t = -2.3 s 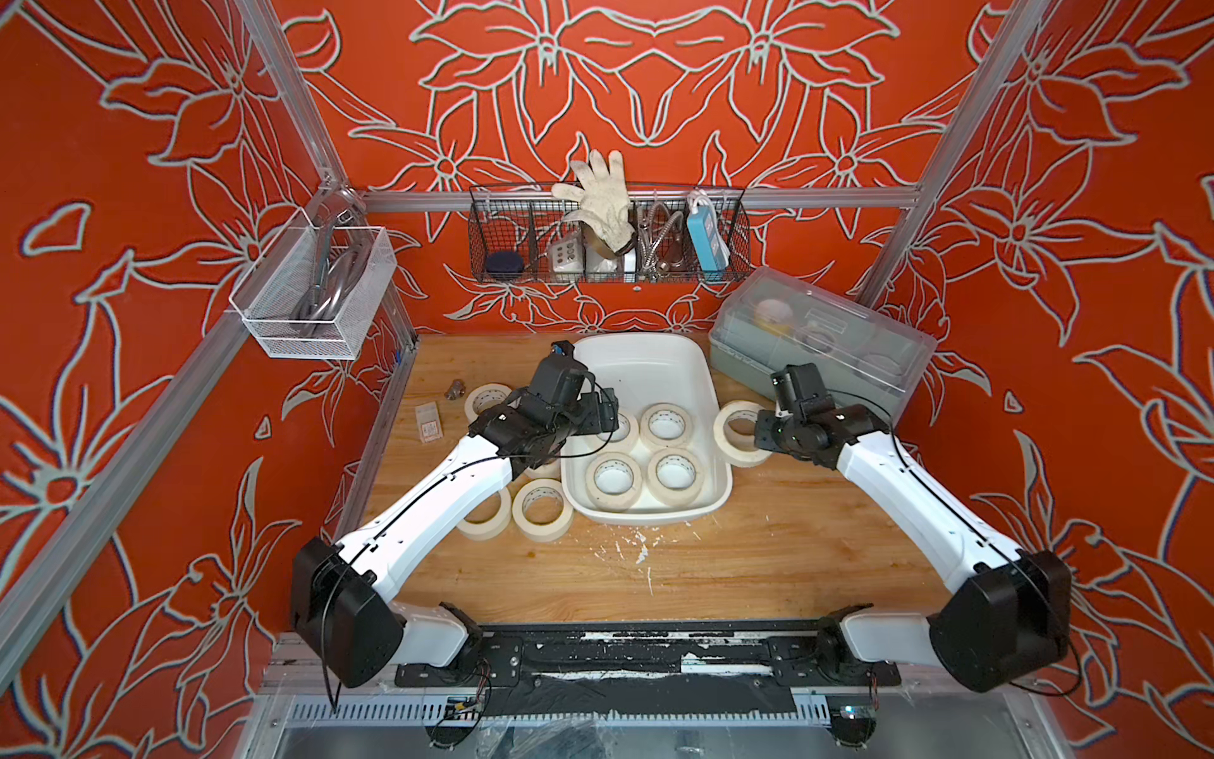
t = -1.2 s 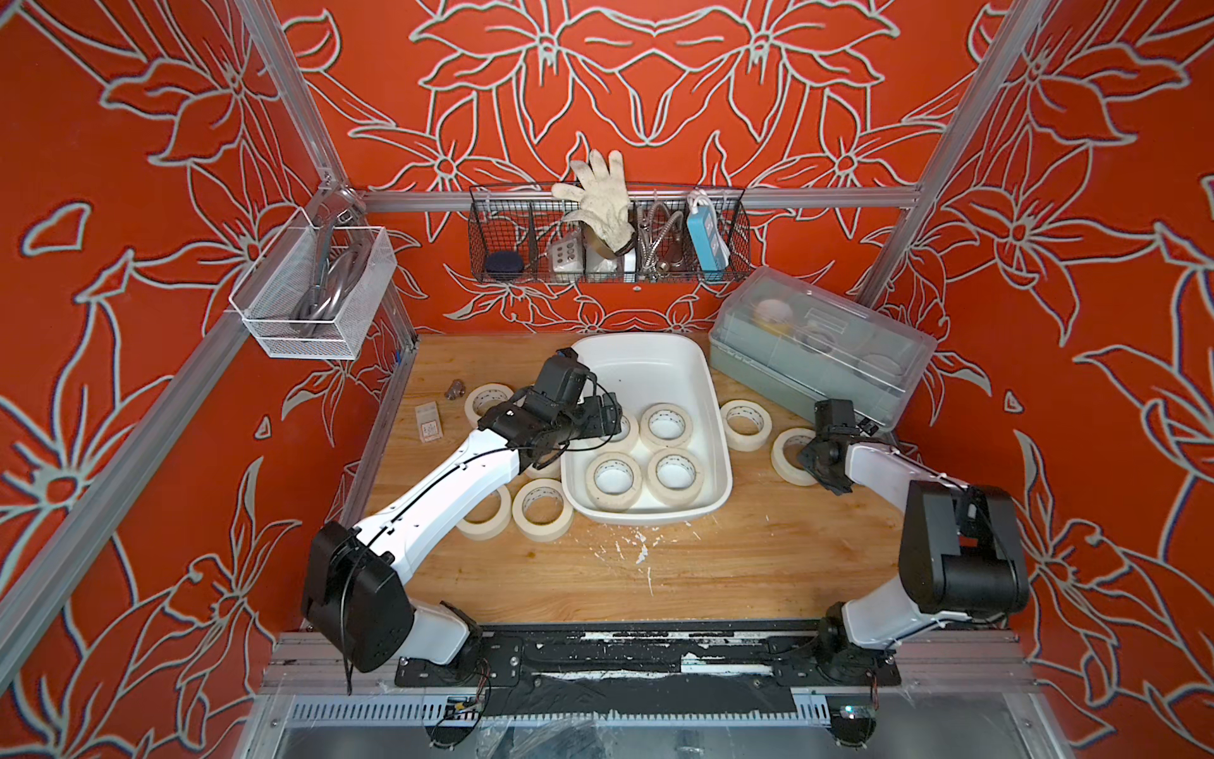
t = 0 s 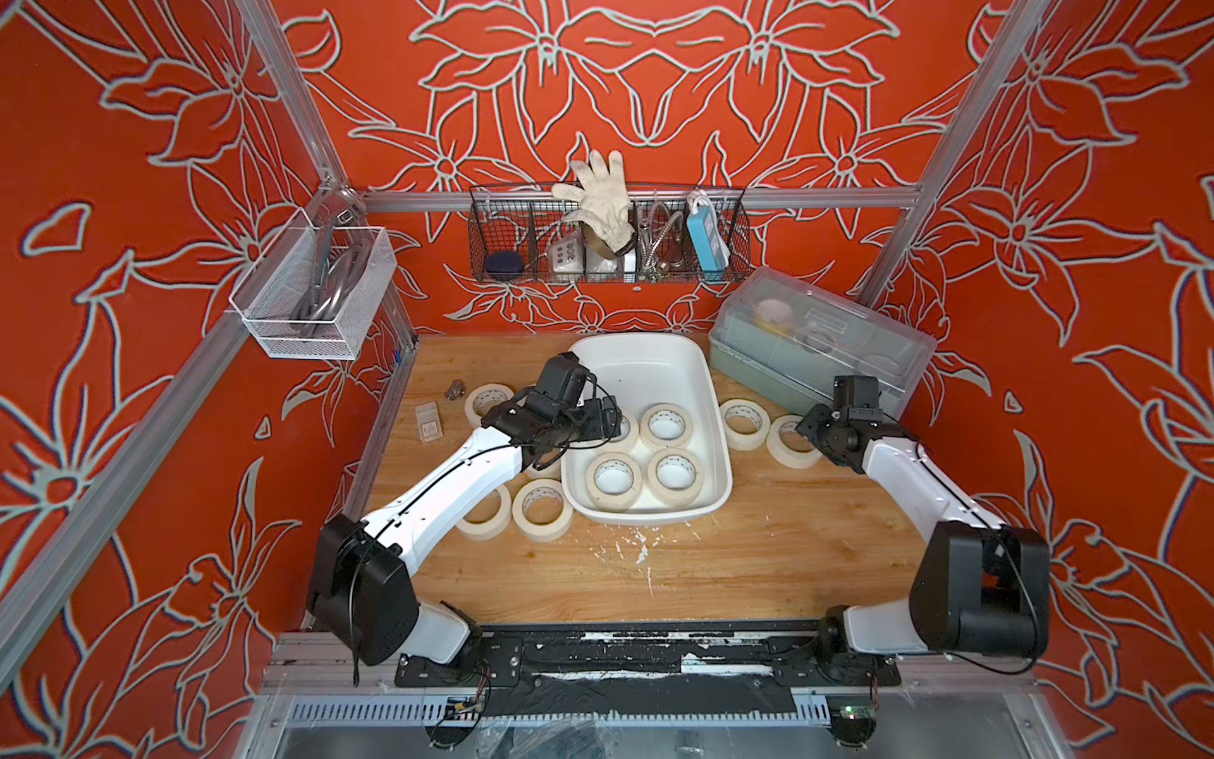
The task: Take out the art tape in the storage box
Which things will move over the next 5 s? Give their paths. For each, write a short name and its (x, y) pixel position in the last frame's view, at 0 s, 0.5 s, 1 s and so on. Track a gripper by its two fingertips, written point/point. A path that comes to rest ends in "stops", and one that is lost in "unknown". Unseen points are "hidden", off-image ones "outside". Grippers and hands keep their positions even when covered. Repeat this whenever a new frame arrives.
cream tape roll: (615, 431) (615, 431) (615, 431) (615, 431) (617, 431) (616, 424) (633, 423) (647, 434) (656, 446) (658, 448) (685, 446)
robot's left gripper: (577, 422)/(620, 415) (582, 430)/(623, 423) (590, 434)/(620, 426) (588, 441)/(611, 434) (592, 438)/(603, 435) (585, 428)/(592, 427) (600, 416)/(609, 417) (629, 431)/(638, 434) (628, 430)/(637, 433) (619, 430)/(647, 438) (591, 418)/(645, 426)
robot's right gripper: (805, 423)/(826, 441) (787, 409)/(809, 425) (754, 433)/(776, 446) (746, 435)/(769, 447) (745, 436)/(768, 448) (737, 440)/(760, 451) (722, 427)/(747, 435) (689, 430)/(715, 434) (668, 444)/(686, 444) (676, 445)/(687, 444) (700, 442)/(710, 440)

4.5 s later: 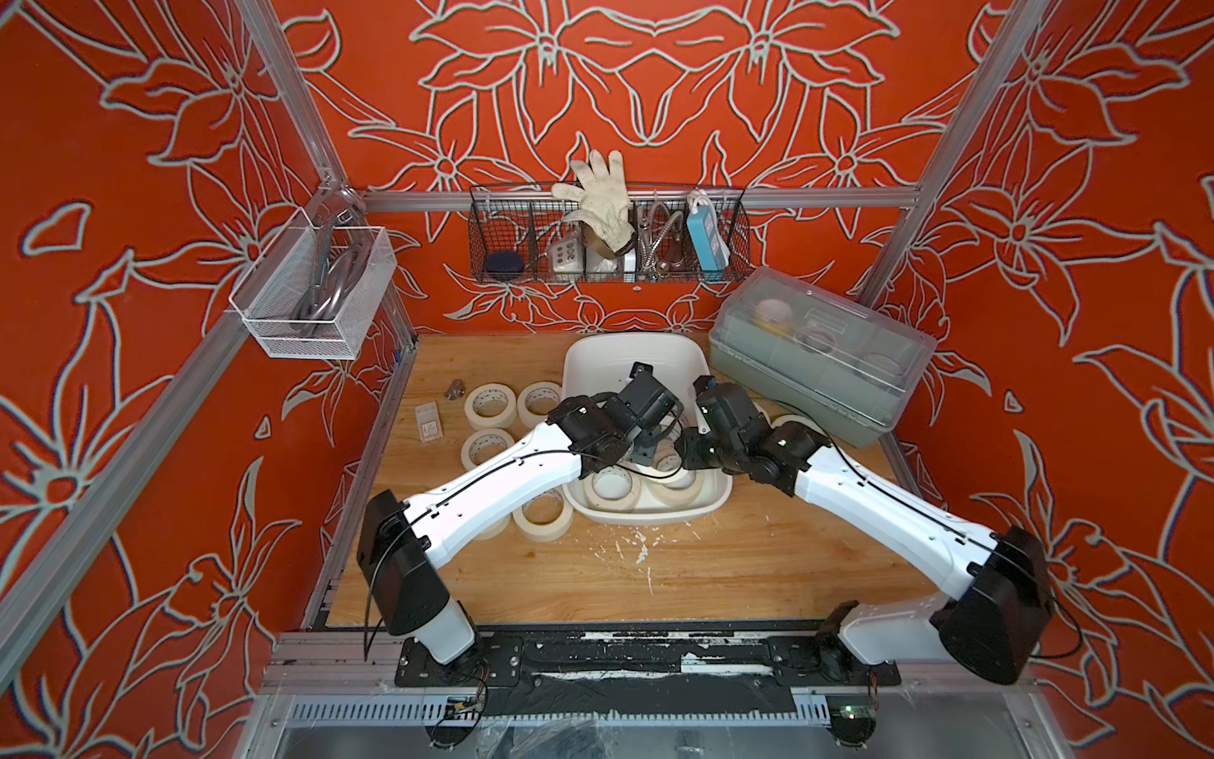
cream tape roll: (658, 448) (685, 446) (747, 432) (755, 452) (761, 469) (755, 471) stops
robot's left gripper: (619, 430)/(647, 438) (591, 418)/(645, 426) (569, 417)/(623, 420) (567, 417)/(620, 418) (566, 418)/(619, 420) (567, 420)/(621, 421) (568, 421)/(621, 422) (570, 422)/(623, 424) (593, 437)/(643, 439) (627, 430)/(670, 428) (637, 427)/(671, 426)
robot's right gripper: (676, 445)/(687, 444) (700, 442)/(710, 440) (773, 427)/(784, 428) (796, 458)/(807, 461) (775, 476)/(785, 479) (764, 483)/(774, 485) (759, 474)/(771, 477) (761, 452)/(782, 458) (759, 439)/(780, 445) stops

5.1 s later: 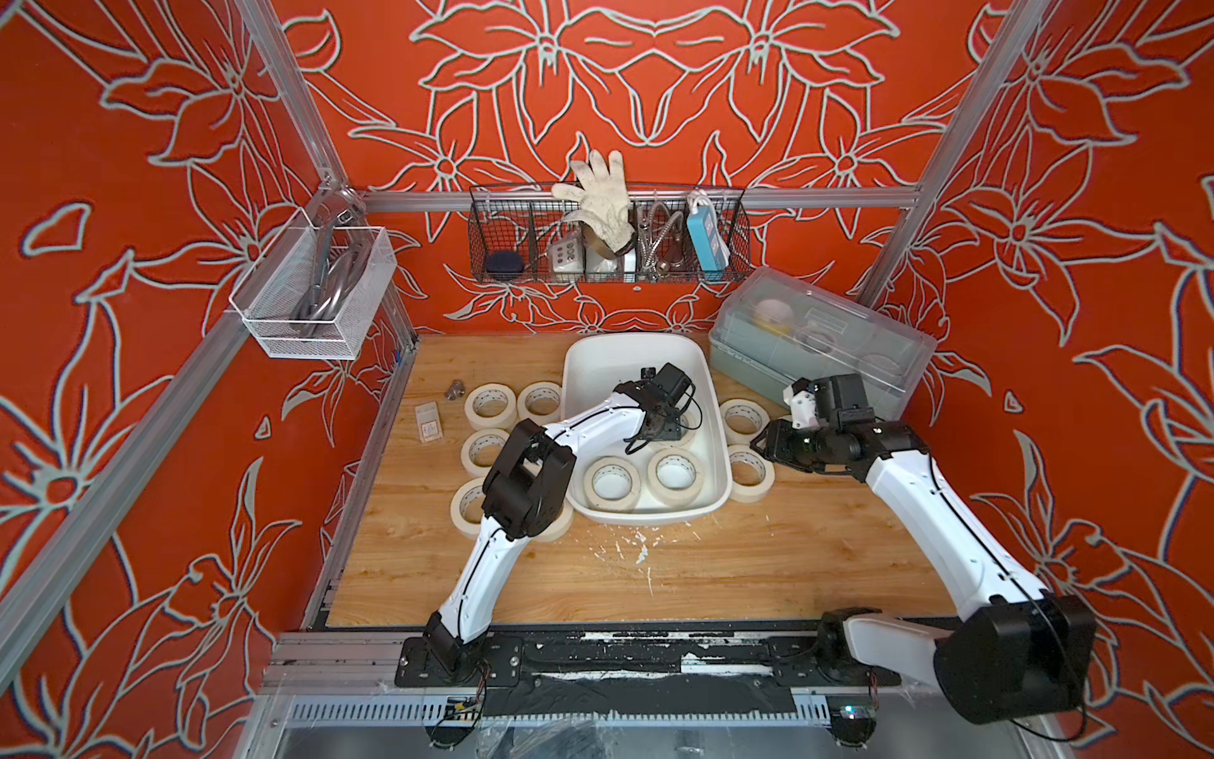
cream tape roll: (670, 425) (666, 425) (661, 428) (656, 422) (647, 436) (637, 446) (634, 448) (645, 448) (689, 438) (768, 453) (813, 492)
robot's left gripper: (638, 429)/(670, 428) (642, 432)/(661, 431) (640, 432)/(648, 432) (629, 413)/(638, 413) (621, 426)/(631, 428) (611, 433)/(620, 435) (610, 433)/(620, 435) (608, 433)/(630, 438) (585, 420)/(636, 425) stops
robot's right gripper: (752, 445)/(770, 451) (749, 443)/(766, 449) (748, 442)/(765, 449) (738, 431)/(755, 436) (694, 429)/(714, 431) (663, 438)/(686, 437) (649, 442)/(671, 440) (660, 442)/(669, 440) (697, 437)/(706, 435) (794, 458)/(804, 461) (842, 510)/(850, 518)

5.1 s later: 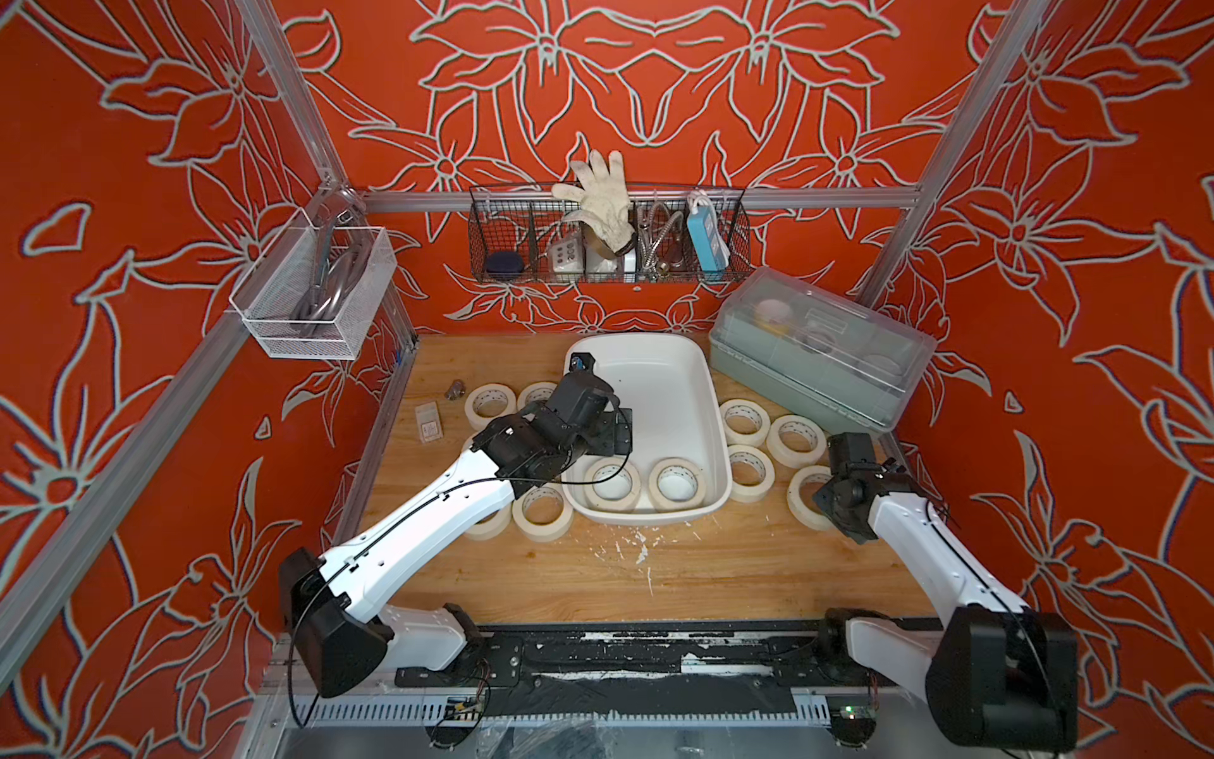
cream tape roll: (611, 484) (611, 484) (611, 484) (611, 484) (611, 484) (612, 485) (617, 472) (611, 442) (613, 446) (613, 446) (628, 451)
robot's left gripper: (577, 419)/(629, 422) (576, 420)/(628, 423) (573, 423)/(625, 426) (591, 436)/(638, 442) (584, 459)/(617, 465) (588, 471)/(611, 478) (590, 466)/(600, 468) (578, 439)/(588, 440) (577, 443)/(588, 443) (579, 444)/(590, 444) (592, 447)/(624, 448)
robot's right gripper: (839, 511)/(847, 519) (819, 500)/(826, 507) (813, 481)/(834, 504) (804, 444)/(830, 466) (766, 433)/(795, 449) (760, 433)/(787, 448) (745, 430)/(770, 444) (701, 432)/(726, 441) (638, 439)/(666, 441) (625, 445)/(635, 445) (640, 448)/(650, 447)

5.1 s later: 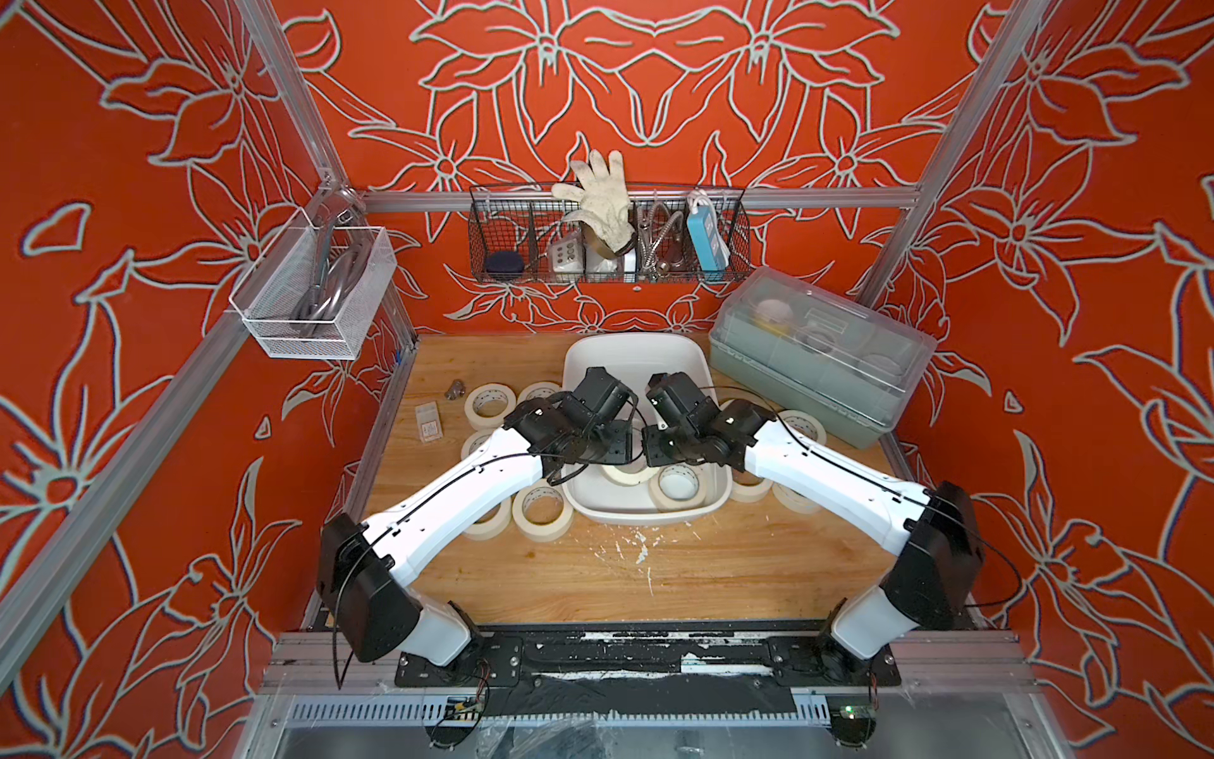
cream tape roll: (632, 452) (696, 459) (772, 512) (763, 520) (750, 516) (754, 518) (751, 531) stops
robot's left gripper: (595, 444)/(629, 444) (594, 435)/(634, 437) (610, 443)/(649, 446) (621, 446)/(659, 448) (625, 453)/(662, 456) (626, 457)/(662, 460) (626, 457)/(663, 459) (629, 457)/(665, 459) (637, 466)/(670, 471) (645, 482)/(667, 487) (637, 473)/(647, 475)
robot's right gripper: (645, 447)/(655, 445) (716, 454)/(726, 451) (794, 513)/(806, 514) (783, 532)/(794, 535) (766, 522)/(775, 525) (773, 524)/(782, 528) (771, 539)/(781, 543) (759, 511)/(781, 518) (760, 478)/(783, 484) (753, 480)/(773, 485) (743, 471)/(762, 476)

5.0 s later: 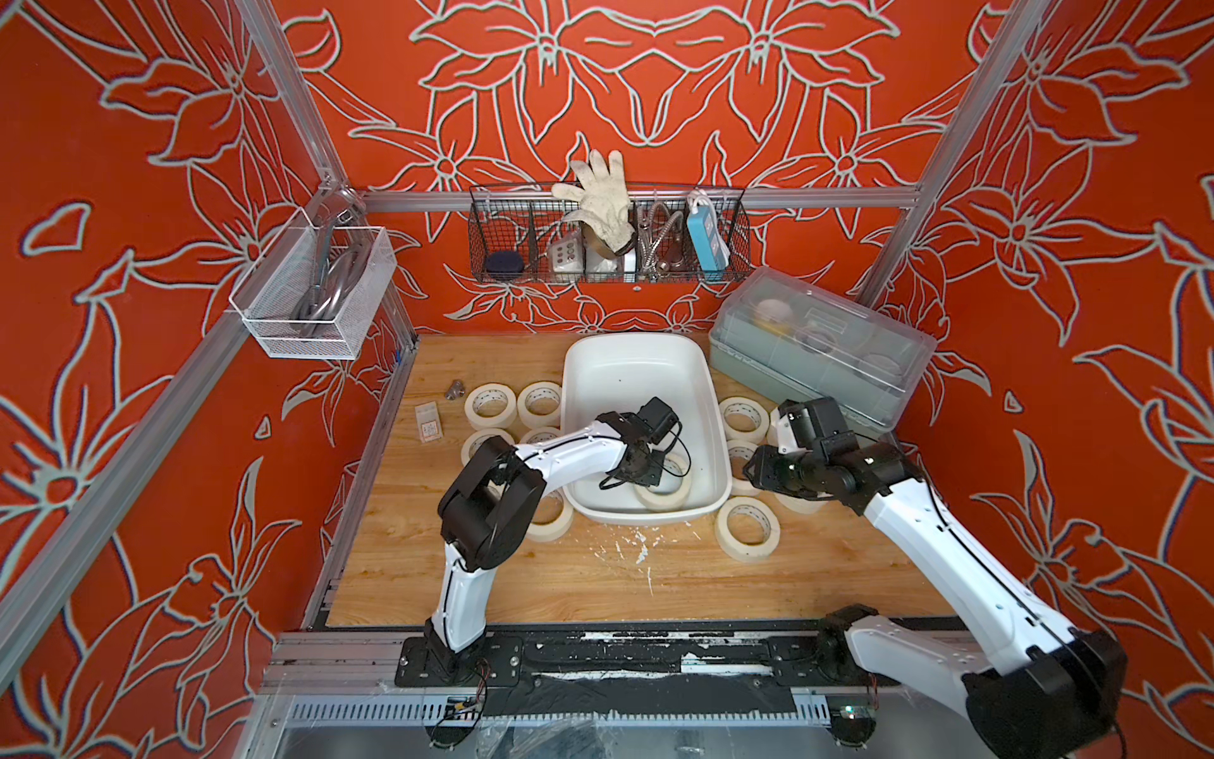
cream tape roll: (662, 482) (668, 463) (672, 462) (677, 462) (681, 461) (743, 492) (799, 522) (820, 544) stops
robot's left gripper: (637, 473)/(647, 475) (637, 451)/(647, 454) (644, 449)/(655, 452) (644, 451)/(654, 454) (645, 450)/(677, 458) (635, 440)/(680, 449) (634, 441)/(678, 450) (634, 442)/(678, 451) (635, 443)/(679, 452) (631, 442)/(675, 451) (573, 417)/(623, 425)
robot's right gripper: (743, 471)/(762, 476) (709, 463)/(728, 465) (688, 456)/(712, 458) (687, 454)/(708, 455) (702, 457)/(711, 457) (772, 481)/(783, 482) (829, 532)/(839, 538) (843, 567)/(852, 576) (832, 553)/(841, 564) (830, 518)/(857, 548) (799, 457)/(835, 486)

